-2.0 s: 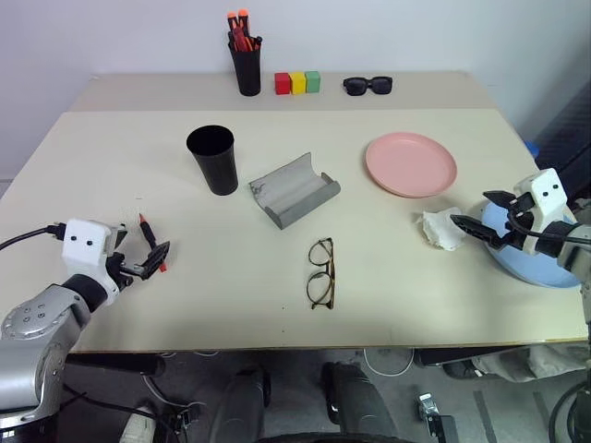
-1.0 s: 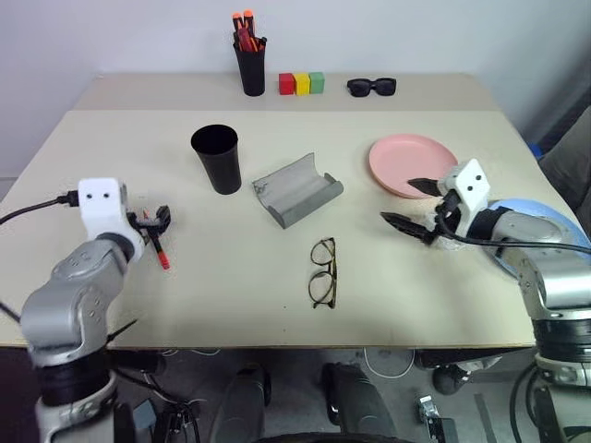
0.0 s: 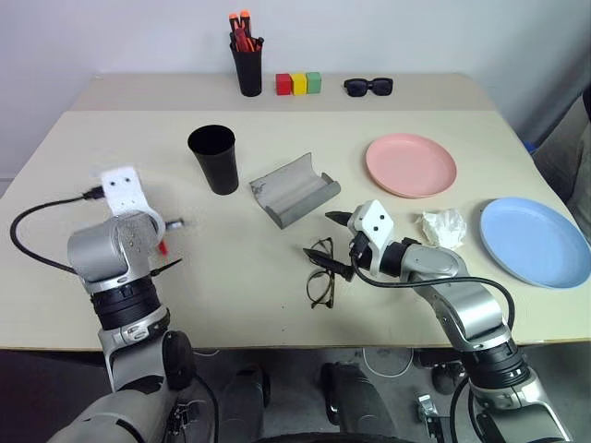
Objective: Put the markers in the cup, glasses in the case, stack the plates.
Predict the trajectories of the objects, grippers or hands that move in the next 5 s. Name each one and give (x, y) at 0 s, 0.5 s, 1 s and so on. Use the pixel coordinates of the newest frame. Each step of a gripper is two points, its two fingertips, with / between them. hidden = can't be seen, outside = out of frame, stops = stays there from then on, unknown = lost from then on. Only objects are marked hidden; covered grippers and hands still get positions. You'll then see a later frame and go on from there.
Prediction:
red and black marker: (151, 225) (139, 97) (198, 100) (214, 148) (220, 162) (220, 162) (220, 162) (220, 162) (220, 162) (220, 162) hidden
white marker with black cap: hidden hidden (108, 249) (108, 249) (108, 249) (108, 249) hidden hidden (199, 101) (201, 110) hidden
left gripper: (155, 222)/(146, 224) (139, 88)/(131, 86) (201, 82)/(187, 84) (200, 93)/(172, 99) (142, 145)/(112, 150) (118, 233)/(95, 236) (123, 219)/(113, 220) (155, 161)/(146, 162) (187, 103)/(180, 104) (218, 106)/(209, 104) (260, 149)/(245, 140)
right gripper: (302, 248)/(324, 214) (297, 188)/(331, 162) (284, 181)/(319, 156) (283, 181)/(318, 156) (281, 186)/(317, 161) (284, 197)/(316, 170) (291, 203)/(321, 174) (294, 193)/(326, 167) (297, 184)/(332, 160) (306, 185)/(341, 160) (325, 197)/(359, 169)

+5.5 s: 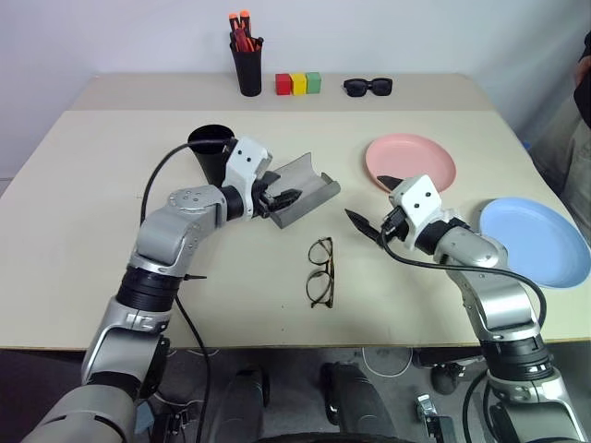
gray glasses case: (295, 191) (295, 192) (295, 193) (272, 222) (274, 230) (274, 230) (255, 225) (240, 221) (233, 223) stops
tortoiseshell eyeglasses: (321, 273) (321, 273) (321, 273) (321, 273) (327, 278) (327, 278) (333, 274) (344, 264) (294, 209) (239, 201) (235, 226)
left gripper: (302, 192)/(281, 175) (303, 207)/(289, 197) (298, 216)/(293, 211) (262, 247)/(256, 239) (264, 249)/(260, 221) (263, 308)/(260, 273) (267, 307)/(262, 272) (269, 299)/(260, 267) (222, 274)/(207, 251) (203, 277)/(183, 256) (198, 278)/(178, 258)
right gripper: (344, 209)/(376, 177) (356, 241)/(387, 209) (368, 274)/(397, 242) (348, 273)/(376, 244) (331, 268)/(358, 247) (320, 276)/(346, 266) (331, 272)/(345, 266) (347, 264)/(351, 260) (295, 211)/(299, 206) (241, 203)/(245, 198) (238, 228)/(241, 217)

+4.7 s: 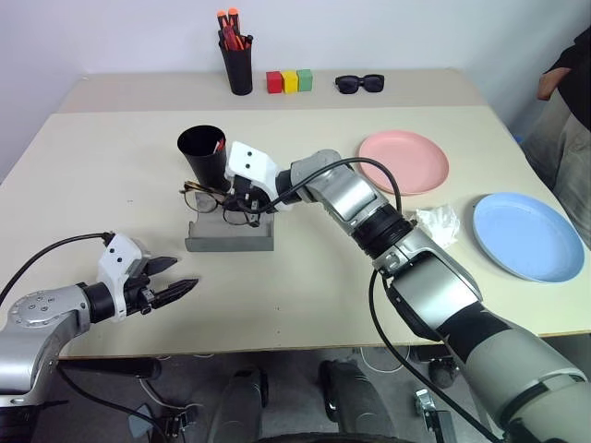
gray glasses case: (232, 223) (237, 226) (238, 227) (238, 229) (242, 235) (245, 238) (247, 239) (250, 248) stops
tortoiseshell eyeglasses: (221, 203) (237, 232) (239, 237) (241, 237) (246, 243) (249, 245) (251, 246) (251, 246) hidden hidden hidden
left gripper: (199, 280)/(178, 259) (198, 277)/(178, 257) (185, 237)/(176, 229) (206, 229)/(202, 225) (220, 221)/(216, 218) (222, 210)/(217, 206) (222, 198)/(217, 195) (230, 221)/(225, 217) (237, 242)/(232, 238) (288, 260)/(283, 256) (310, 261)/(306, 257)
right gripper: (223, 204)/(227, 199) (241, 235)/(244, 220) (253, 229)/(259, 199) (271, 230)/(286, 200) (280, 233)/(299, 205) (287, 241)/(306, 213) (294, 250)/(313, 224) (300, 248)/(321, 221) (340, 213)/(359, 196) (377, 194)/(388, 183) (392, 190)/(397, 182)

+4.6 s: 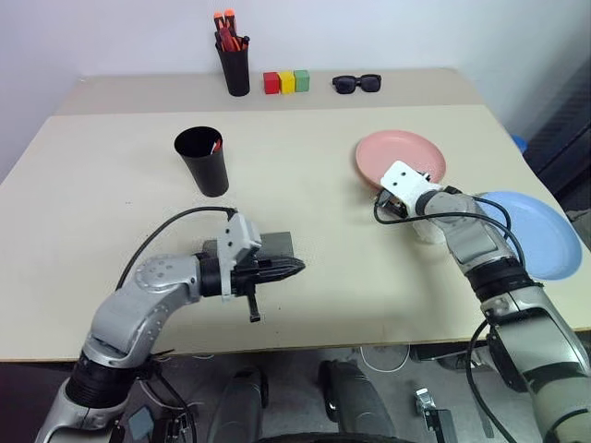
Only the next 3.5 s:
pink plate: (403, 162) (411, 150) (537, 191) (537, 226) (537, 240) stops
crumpled white tissue: (436, 225) (436, 225) (443, 228) (443, 228) (443, 228) (456, 230) (488, 236) (520, 242)
left gripper: (306, 266)/(301, 261) (311, 259)/(307, 256) (335, 259)/(331, 255) (335, 257)/(330, 253) (333, 254)/(329, 250) (315, 245)/(310, 241) (273, 220)/(268, 217) (231, 196)/(226, 193)
right gripper: (386, 191)/(393, 182) (394, 189)/(399, 182) (509, 227)/(515, 217) (469, 228)/(495, 206) (440, 233)/(467, 211) (430, 225)/(445, 213) (419, 206)/(442, 189) (408, 187)/(438, 165)

